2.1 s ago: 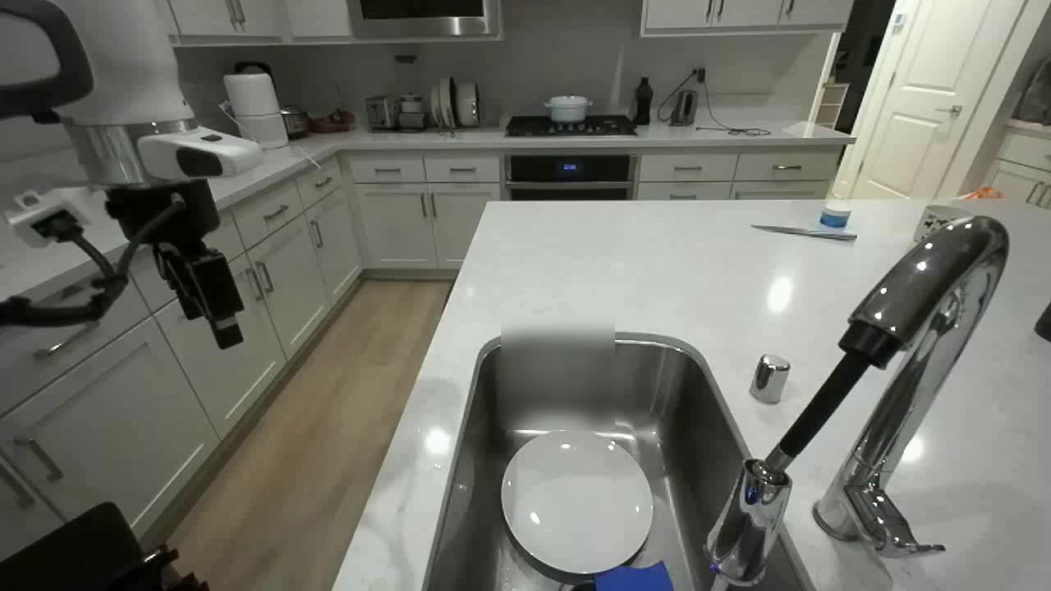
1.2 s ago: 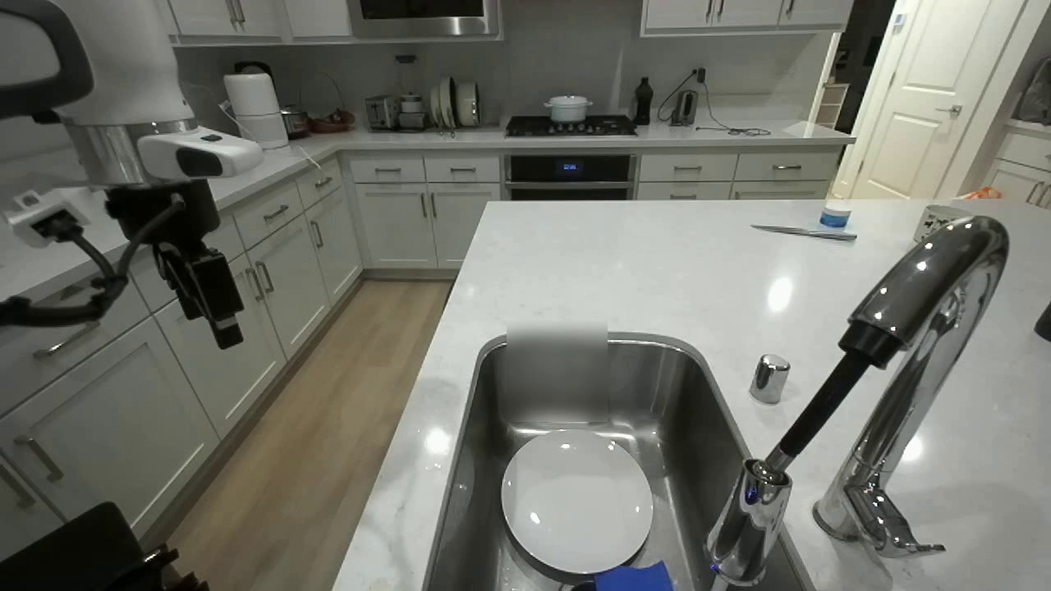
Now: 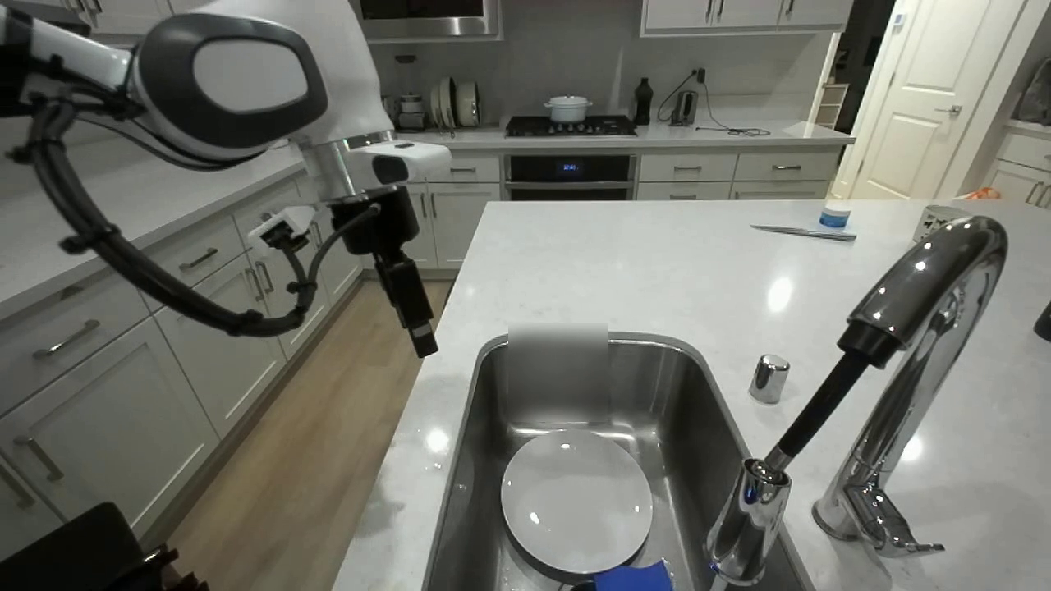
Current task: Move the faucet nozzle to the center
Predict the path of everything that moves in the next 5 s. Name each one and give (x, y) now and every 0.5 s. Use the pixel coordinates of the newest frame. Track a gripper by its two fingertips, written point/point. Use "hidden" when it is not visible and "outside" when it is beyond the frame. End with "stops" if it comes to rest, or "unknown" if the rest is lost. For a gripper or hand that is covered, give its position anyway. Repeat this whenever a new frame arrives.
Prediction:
gripper: (431, 351)/(413, 325) (479, 318)/(470, 297) (498, 301)/(497, 283) (523, 326)/(523, 298) (550, 307)/(548, 280) (638, 296)/(629, 262) (724, 301)/(680, 270) (837, 313)/(728, 285) (978, 331)/(811, 302) (968, 354)/(821, 305) (929, 357)/(841, 323)

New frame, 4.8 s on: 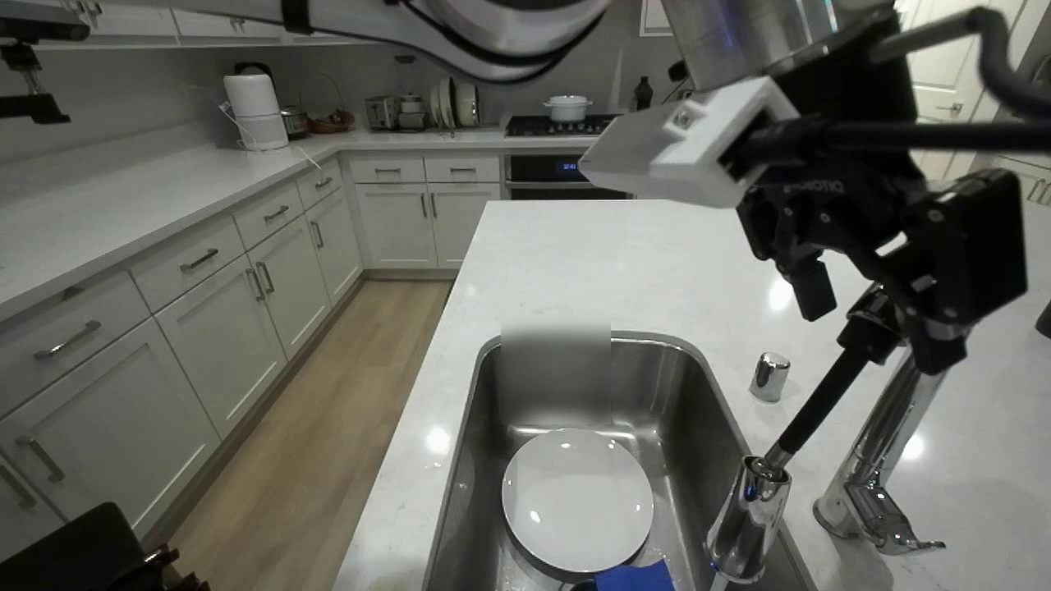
chrome gooseneck faucet with spray nozzle: (879, 387) (879, 387) (879, 387) (874, 383) (861, 358) (855, 346) (853, 344) (852, 339) (850, 334) stops
gripper: (944, 360)/(826, 315) (915, 353)/(856, 331) (913, 352)/(855, 330) (901, 346)/(845, 325) (833, 314)/(789, 298) (783, 286)/(748, 273) (781, 284)/(746, 272) (769, 275)/(738, 263) (762, 269)/(733, 256) (724, 306)/(676, 280) (740, 293)/(685, 268)

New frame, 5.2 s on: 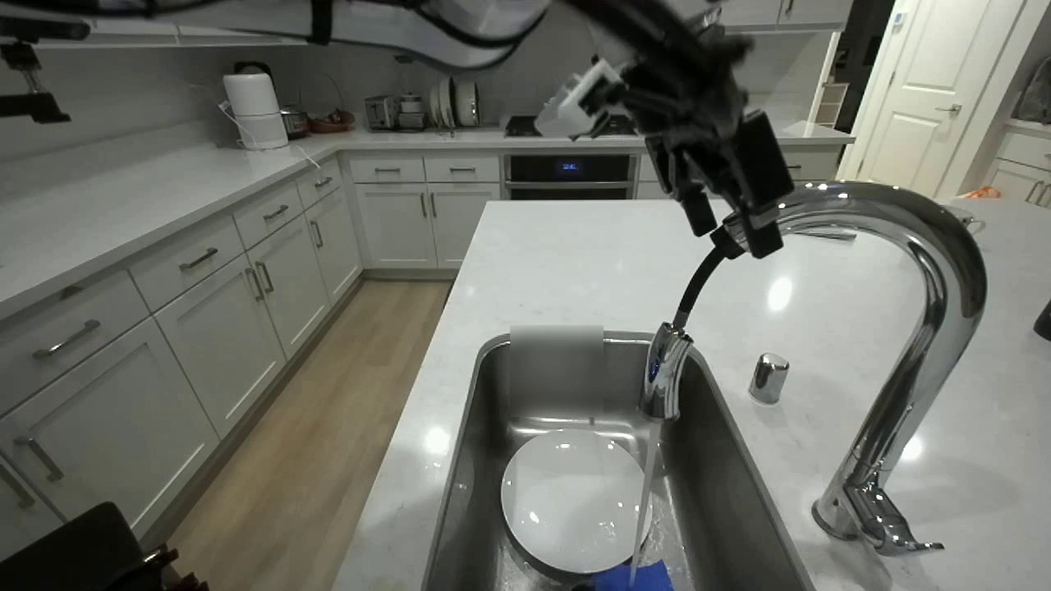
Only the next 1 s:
gripper: (768, 251)/(708, 234) (724, 118)/(670, 135) (681, 79)/(637, 110)

